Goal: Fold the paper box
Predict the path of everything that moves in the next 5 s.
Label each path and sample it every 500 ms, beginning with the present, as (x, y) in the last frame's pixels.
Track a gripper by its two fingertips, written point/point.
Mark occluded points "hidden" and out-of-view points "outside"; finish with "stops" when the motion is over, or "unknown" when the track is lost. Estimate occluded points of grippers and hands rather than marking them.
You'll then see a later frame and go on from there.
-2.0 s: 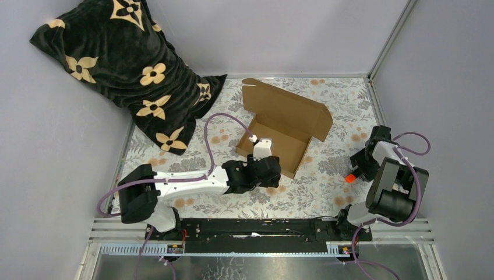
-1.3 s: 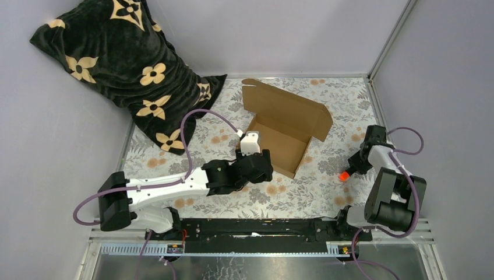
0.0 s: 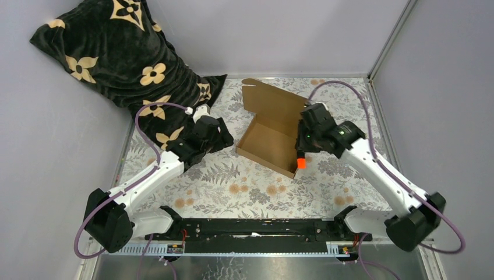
brown cardboard box: (283, 127) (283, 127) (283, 127) (283, 126) (283, 125) (283, 125) (281, 123) (272, 118) stops
black marker with orange cap: (301, 158) (280, 137) (266, 145) (266, 145) (266, 145) (266, 145) (264, 144) (259, 140) stops
robot's left gripper: (217, 143)/(232, 138) (215, 143)/(230, 138) (215, 144)/(230, 138) (217, 114)/(238, 110) (209, 97)/(230, 94) (204, 105)/(224, 101) (203, 108)/(223, 103) (205, 110)/(224, 105) (215, 84)/(234, 87) (213, 70)/(231, 78) (215, 72)/(229, 81)
robot's right gripper: (297, 146)/(304, 147) (274, 130)/(280, 128) (262, 139)/(275, 131) (264, 120)/(285, 109) (328, 106)/(355, 111) (327, 149)/(349, 159) (309, 149)/(327, 160) (301, 131)/(319, 138) (306, 102)/(327, 100) (310, 101)/(324, 96) (310, 101)/(320, 97)

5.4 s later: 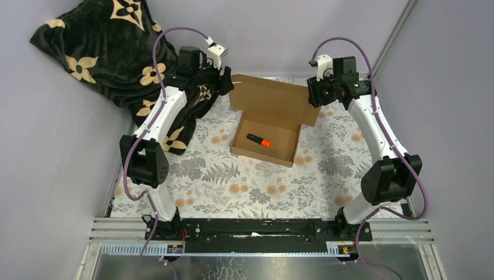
robot's left gripper: (219, 78)/(232, 85) (225, 83)/(234, 89) (229, 75)/(236, 80) (231, 77)/(237, 82) (233, 80)/(237, 83) (237, 79)/(239, 81) (238, 80)/(240, 81) (239, 80)/(240, 81) (241, 81)/(241, 81) (243, 83)/(243, 83) (240, 90)/(240, 90)

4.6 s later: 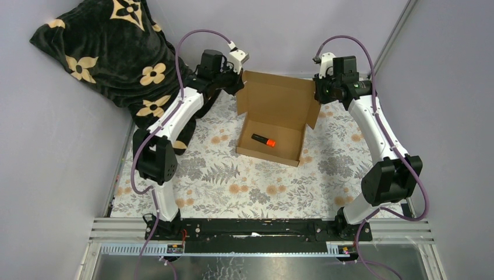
brown cardboard box: (276, 117) (275, 121) (276, 124) (276, 125) (278, 123) (279, 122) (278, 122) (278, 122) (278, 126) (278, 133) (278, 138)
robot's left gripper: (242, 85)/(242, 85) (240, 92)/(240, 92) (243, 96)/(243, 96) (243, 97)/(243, 97) (247, 95)/(247, 95) (247, 96)/(247, 96) (247, 96)/(247, 96) (247, 97)/(247, 97) (248, 102)/(248, 102) (248, 124)/(248, 124) (248, 143)/(248, 143)
robot's right gripper: (315, 97)/(316, 97) (313, 98)/(313, 98) (315, 102)/(315, 102) (313, 103)/(313, 103) (314, 102)/(314, 102) (314, 100)/(314, 101) (313, 100)/(313, 100) (311, 100)/(312, 100) (313, 104)/(313, 104) (313, 119)/(314, 119) (313, 140)/(313, 140)

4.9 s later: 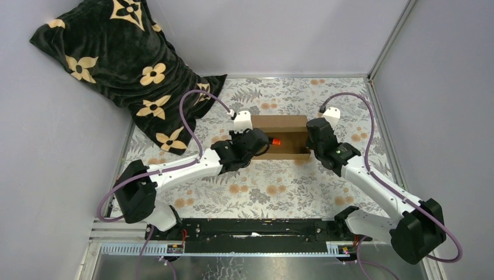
brown cardboard box: (278, 138) (278, 138) (278, 141) (279, 144) (279, 147) (279, 148) (278, 149) (278, 151) (278, 151) (273, 150) (268, 150)
robot's left gripper: (248, 141)/(248, 141) (247, 150)/(247, 150) (246, 161)/(247, 161) (244, 162)/(246, 162) (242, 162)/(243, 162) (238, 164)/(240, 164) (224, 167)/(229, 166) (246, 146)/(252, 146) (254, 148)/(259, 149) (257, 145)/(261, 145) (239, 158)/(244, 158)
robot's right gripper: (312, 136)/(313, 136) (310, 152)/(310, 152) (301, 157)/(308, 158) (298, 165)/(309, 165) (297, 160)/(309, 160) (300, 161)/(312, 163) (290, 161)/(301, 161) (290, 162)/(302, 163) (306, 155)/(318, 158) (303, 154)/(311, 155) (291, 148)/(298, 148)

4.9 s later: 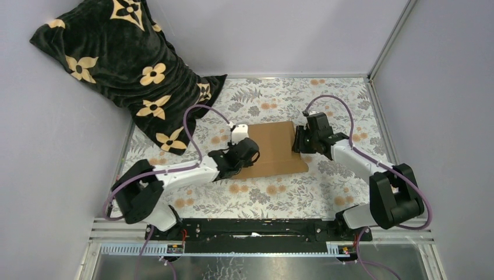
robot's left gripper: (244, 156)/(249, 156) (235, 144)/(244, 144) (216, 151)/(238, 150) (221, 158)/(242, 159) (221, 160)/(241, 159) (227, 162)/(238, 162) (241, 161)/(246, 161) (239, 154)/(245, 154) (227, 144)/(244, 144) (224, 152)/(243, 152) (227, 150)/(244, 150)
robot's right gripper: (293, 148)/(300, 149) (294, 140)/(304, 140) (293, 145)/(313, 146) (288, 134)/(307, 137) (287, 142)/(307, 142) (289, 151)/(302, 149) (289, 149)/(295, 148) (283, 147)/(289, 146) (279, 141)/(294, 140) (297, 144)/(314, 150) (288, 144)/(302, 149)

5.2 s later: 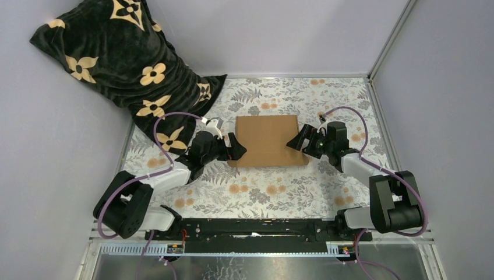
robot's left gripper: (231, 148)/(246, 149) (236, 149)/(250, 150) (236, 150)/(250, 151) (234, 150)/(248, 151) (234, 152)/(248, 152) (235, 151)/(249, 152) (235, 151)/(249, 152) (235, 149)/(248, 150) (233, 146)/(247, 147) (232, 138)/(246, 139) (230, 139)/(245, 137)
robot's right gripper: (288, 144)/(301, 149) (287, 143)/(300, 149) (289, 144)/(304, 150) (288, 142)/(302, 147) (287, 141)/(300, 146) (287, 142)/(300, 147) (286, 142)/(299, 147) (287, 141)/(300, 146) (288, 137)/(300, 141) (289, 129)/(301, 134) (290, 130)/(300, 138)

